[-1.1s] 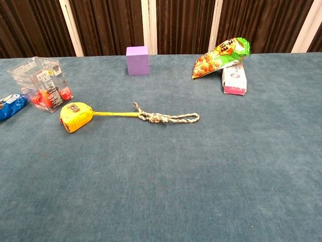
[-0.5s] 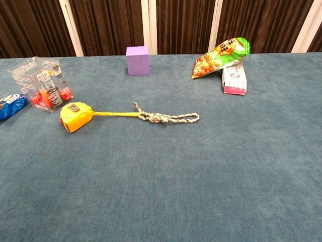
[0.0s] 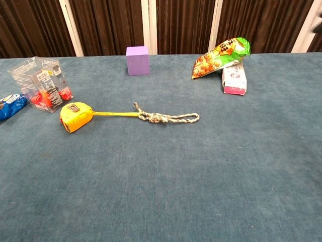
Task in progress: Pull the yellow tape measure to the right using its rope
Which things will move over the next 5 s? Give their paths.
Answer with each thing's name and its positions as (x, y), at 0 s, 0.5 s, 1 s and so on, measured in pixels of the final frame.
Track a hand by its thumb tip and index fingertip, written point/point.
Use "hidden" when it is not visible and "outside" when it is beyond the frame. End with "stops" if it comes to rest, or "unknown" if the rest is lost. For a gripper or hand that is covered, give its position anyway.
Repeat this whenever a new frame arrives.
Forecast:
yellow tape measure with rope: (76, 116) (76, 116) (76, 116) (76, 116) (76, 116) (76, 116) (76, 116) (80, 116) (106, 117) (138, 117) (177, 117)
black and white robot hand: (321, 50)/(314, 31) (212, 99)/(202, 80) (190, 120)/(184, 106) (197, 124)/(195, 115) (193, 123)/(193, 115) (188, 126)/(188, 118) (187, 125)/(189, 120) (198, 108)/(200, 104) (226, 88)/(229, 84) (260, 68)/(264, 64) (301, 52)/(306, 48)

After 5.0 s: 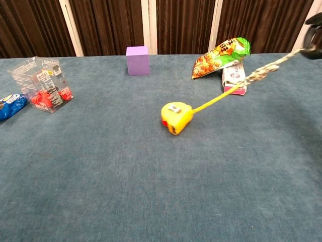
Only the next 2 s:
yellow tape measure with rope: (177, 117) (237, 115) (283, 113) (301, 112) (301, 112)

